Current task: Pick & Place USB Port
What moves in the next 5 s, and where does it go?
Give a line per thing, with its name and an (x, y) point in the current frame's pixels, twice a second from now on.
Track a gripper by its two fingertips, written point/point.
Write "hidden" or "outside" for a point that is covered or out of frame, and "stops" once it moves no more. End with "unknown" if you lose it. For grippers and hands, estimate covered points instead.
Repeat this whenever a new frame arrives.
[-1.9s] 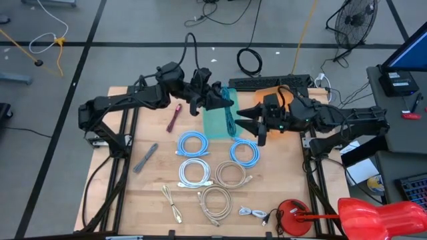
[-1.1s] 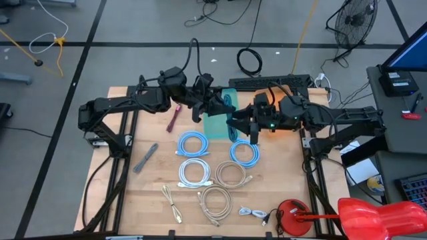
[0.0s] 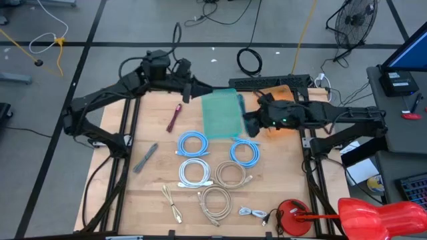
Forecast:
teal bundled cable: (244, 115) (274, 111) (284, 114) (291, 116) stops
robot's left gripper: (212, 88)/(213, 91) (211, 108)/(211, 111) (206, 127)/(206, 130) (206, 124)/(206, 128) (206, 125)/(206, 129) (206, 126)/(206, 130) (206, 125)/(206, 129) (206, 125)/(206, 129) (206, 125)/(206, 129) (205, 127)/(205, 131) (204, 124)/(205, 127)
robot's right gripper: (244, 115)/(245, 114) (271, 106)/(272, 106) (289, 113)/(290, 113) (290, 108)/(291, 108) (292, 109)/(292, 109) (296, 116)/(297, 116) (295, 115)/(298, 113) (287, 106)/(292, 104) (256, 92)/(258, 91) (246, 127)/(246, 126) (255, 150)/(256, 147)

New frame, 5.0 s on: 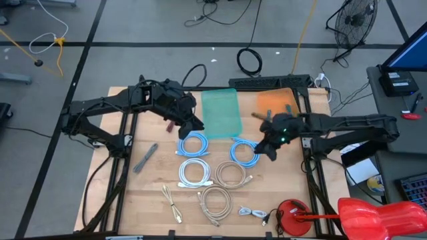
teal bundled cable: (292, 119) (292, 119) (292, 119) (292, 119) (292, 118) (291, 116) (286, 119) (280, 121) (276, 123) stops
blue coiled cable: (244, 152) (244, 152) (244, 152) (244, 152) (243, 152) (242, 153) (235, 140) (229, 126) (224, 115) (222, 109) (222, 111)
orange plastic tray: (280, 114) (280, 114) (280, 114) (280, 114) (279, 114) (278, 113) (276, 116) (274, 118) stops
small gray-blue bundled cable: (268, 122) (268, 122) (268, 122) (268, 122) (268, 122) (268, 123) (266, 126) (264, 129) stops
robot's left gripper: (203, 125)/(204, 128) (205, 125)/(206, 129) (205, 131)/(206, 135) (205, 131)/(206, 135) (205, 131)/(206, 135) (205, 129)/(207, 133) (205, 128)/(207, 132) (205, 127)/(207, 131) (204, 129)/(206, 133) (194, 135)/(195, 139) (184, 124)/(184, 128)
robot's right gripper: (254, 151)/(255, 148) (247, 148)/(250, 143) (247, 145)/(251, 138) (245, 144)/(250, 138) (249, 147)/(253, 141) (253, 149)/(253, 149) (251, 147)/(252, 146) (247, 135)/(248, 135) (227, 106)/(228, 105) (225, 104)/(227, 103) (231, 103)/(232, 101)

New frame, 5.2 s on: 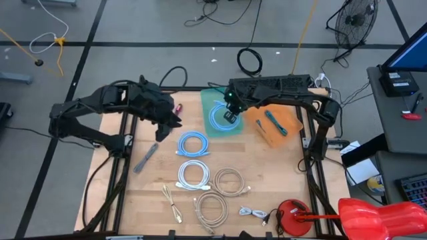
blue coiled cable: (224, 117) (223, 123) (223, 123) (221, 123) (219, 124) stops
robot's left gripper: (181, 120)/(181, 125) (181, 119)/(181, 124) (179, 120)/(180, 125) (179, 120)/(180, 124) (180, 119)/(180, 123) (178, 122)/(180, 126) (199, 109)/(200, 112) (213, 107)/(213, 107) (213, 104)/(213, 104) (209, 109)/(209, 109) (206, 112)/(206, 112)
robot's right gripper: (231, 109)/(231, 108) (227, 114)/(228, 113) (227, 114)/(227, 113) (224, 114)/(226, 110) (225, 117)/(226, 115) (224, 130)/(224, 130) (226, 134)/(226, 134) (229, 142)/(229, 142) (229, 147)/(229, 147) (226, 145)/(226, 145) (225, 141)/(225, 141)

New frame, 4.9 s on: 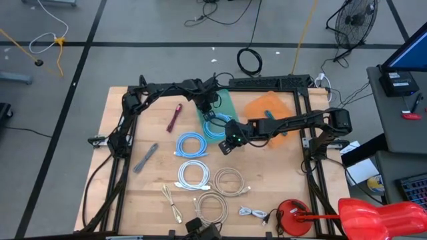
robot's left gripper: (207, 111)/(207, 111) (204, 115)/(204, 115) (204, 122)/(204, 122) (203, 118)/(203, 118) (204, 120)/(204, 120) (204, 126)/(204, 126) (208, 129)/(208, 129) (204, 119)/(204, 119) (203, 114)/(203, 114) (204, 116)/(204, 116) (207, 115)/(207, 115)
robot's right gripper: (225, 142)/(225, 142) (226, 140)/(226, 140) (225, 141)/(225, 141) (229, 146)/(229, 146) (228, 146)/(228, 146) (226, 143)/(226, 143) (223, 139)/(223, 139) (224, 140)/(224, 140) (224, 138)/(224, 138) (228, 123)/(228, 123) (229, 125)/(229, 125)

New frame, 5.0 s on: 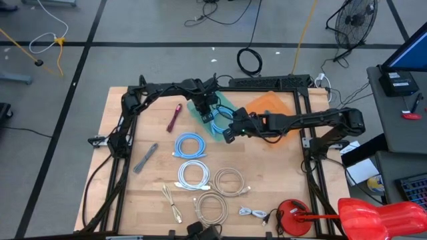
robot's left gripper: (207, 115)/(207, 115) (209, 113)/(209, 113) (213, 112)/(213, 112) (211, 111)/(211, 111) (200, 116)/(200, 116) (189, 132)/(189, 132) (183, 143)/(183, 144) (203, 143)/(204, 143) (202, 152)/(205, 157) (192, 149)/(194, 158) (190, 152)/(192, 160)
robot's right gripper: (229, 125)/(229, 125) (230, 128)/(230, 128) (229, 129)/(229, 129) (229, 129)/(229, 129) (227, 133)/(227, 133) (234, 122)/(234, 122) (245, 121)/(245, 121) (246, 124)/(246, 124) stops

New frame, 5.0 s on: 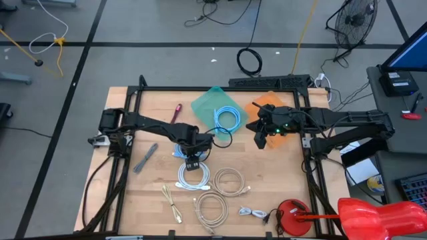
blue coiled cable: (189, 146) (189, 145) (189, 145) (189, 144) (191, 137) (195, 123) (201, 101) (204, 102) (207, 104) (208, 106) (203, 109)
robot's left gripper: (190, 152)/(192, 160) (191, 147)/(193, 156) (191, 148)/(193, 157) (188, 152)/(191, 160) (190, 153)/(191, 154) (204, 120)/(205, 120) (212, 102)/(213, 102) (216, 107)/(217, 107) (221, 102)/(222, 102) (222, 109)/(223, 110) (217, 112)/(218, 112)

